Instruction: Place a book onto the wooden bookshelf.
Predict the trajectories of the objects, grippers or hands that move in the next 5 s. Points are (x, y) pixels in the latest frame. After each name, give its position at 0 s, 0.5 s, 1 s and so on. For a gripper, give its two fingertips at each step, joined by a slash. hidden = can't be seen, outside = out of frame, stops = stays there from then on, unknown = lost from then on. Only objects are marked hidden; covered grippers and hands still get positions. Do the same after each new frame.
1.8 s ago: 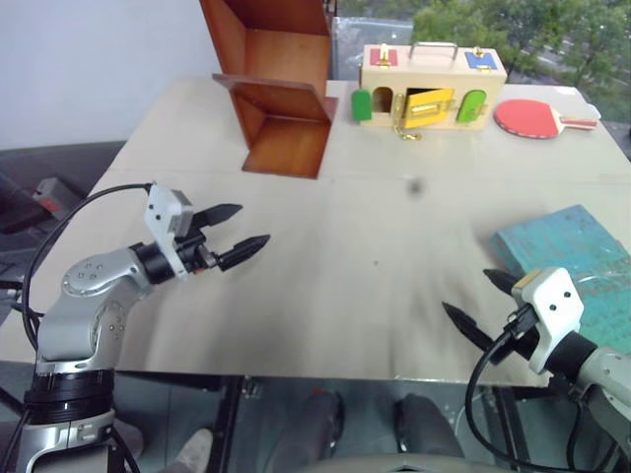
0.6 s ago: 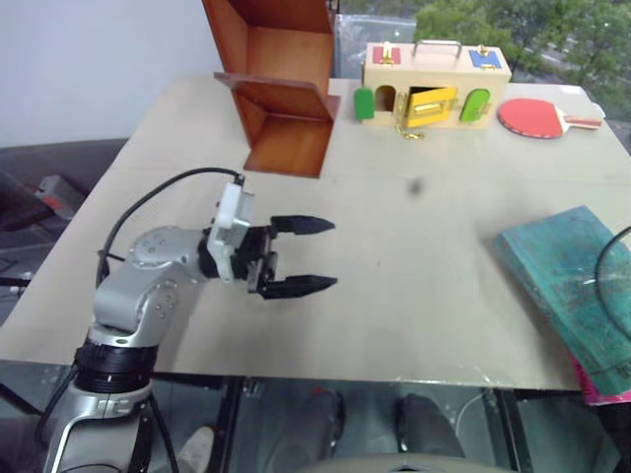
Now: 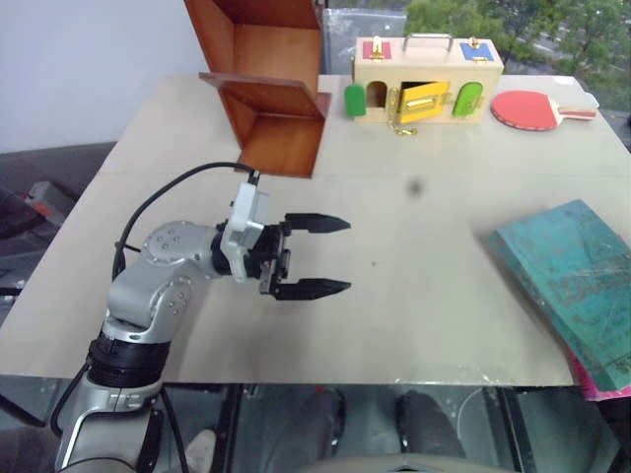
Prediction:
teal book: (590, 289) (590, 289) (590, 289) (534, 282) (499, 283) (483, 288) (486, 288) (488, 289) (493, 292) (493, 292) (462, 262)
pink book: (611, 315) (611, 315) (607, 315) (555, 308) (530, 309) (523, 315) (522, 322) (525, 326) (530, 329) (530, 329) (497, 293)
left gripper: (351, 226)/(351, 285) (350, 222)/(354, 281) (354, 227)/(356, 285) (352, 232)/(352, 290) (352, 236)/(350, 295) (355, 239)/(351, 300) (357, 241)/(353, 302) (358, 240)/(354, 299) (357, 239)/(354, 298) (362, 237)/(358, 296) (351, 252)/(344, 311)
right gripper: outside outside outside (572, 285)/(578, 278) (588, 290)/(594, 285) (608, 317)/(613, 314) outside (579, 385)/(585, 381) (568, 398)/(574, 393) (586, 410)/(592, 404) (538, 369)/(545, 363)

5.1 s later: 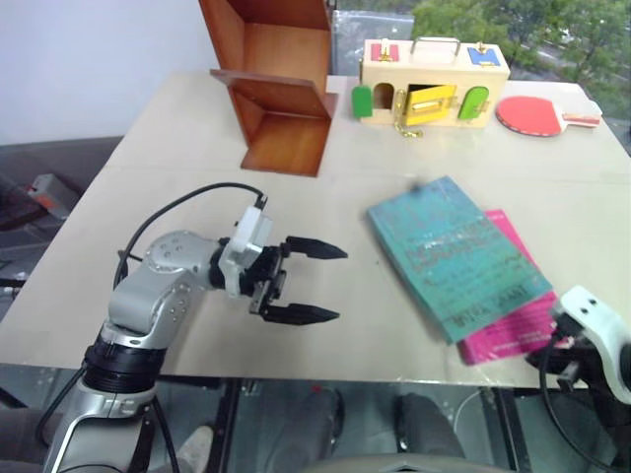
teal book: (455, 254) (431, 241) (408, 227) (392, 218) stops
pink book: (489, 285) (466, 271) (443, 257) (427, 247) stops
left gripper: (348, 256)/(340, 315) (336, 251)/(335, 304) (323, 245)/(329, 294) (310, 238)/(322, 282) (294, 237)/(307, 277) (324, 234)/(323, 245) (359, 215)/(353, 237) (369, 219)/(363, 233) (367, 217)/(361, 227) stops
right gripper: (525, 359)/(531, 353) (502, 312)/(507, 306) (479, 265)/(483, 260) (469, 220)/(473, 216) (487, 296)/(522, 268) (458, 293)/(500, 246) (421, 291)/(459, 237) (414, 300)/(450, 244) (415, 303)/(448, 244) (413, 296)/(448, 236) (411, 282)/(446, 219)

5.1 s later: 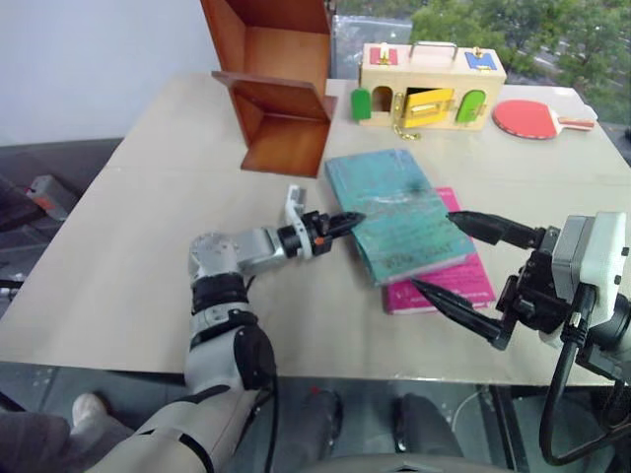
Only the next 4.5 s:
teal book: (396, 216) (416, 159) (414, 69) (463, 20) (317, 26) (274, 56) (269, 65) (271, 66) (273, 67) (280, 68)
left gripper: (366, 216)/(361, 226) (382, 180)/(375, 179) (380, 79)/(375, 74) (410, 36)/(404, 19) (308, 35)/(306, 20) (280, 61)/(280, 47) (274, 76)/(273, 48) (291, 125)/(281, 87) (329, 188)/(306, 160) (340, 223)/(312, 197)
right gripper: (410, 279)/(446, 215) (444, 251)/(488, 198) (540, 158)/(606, 110) (560, 156)/(619, 118) (549, 170)/(613, 120) (550, 158)/(612, 93) (538, 152)/(593, 85) (534, 160)/(587, 102) (529, 177)/(581, 133) (519, 222)/(566, 191)

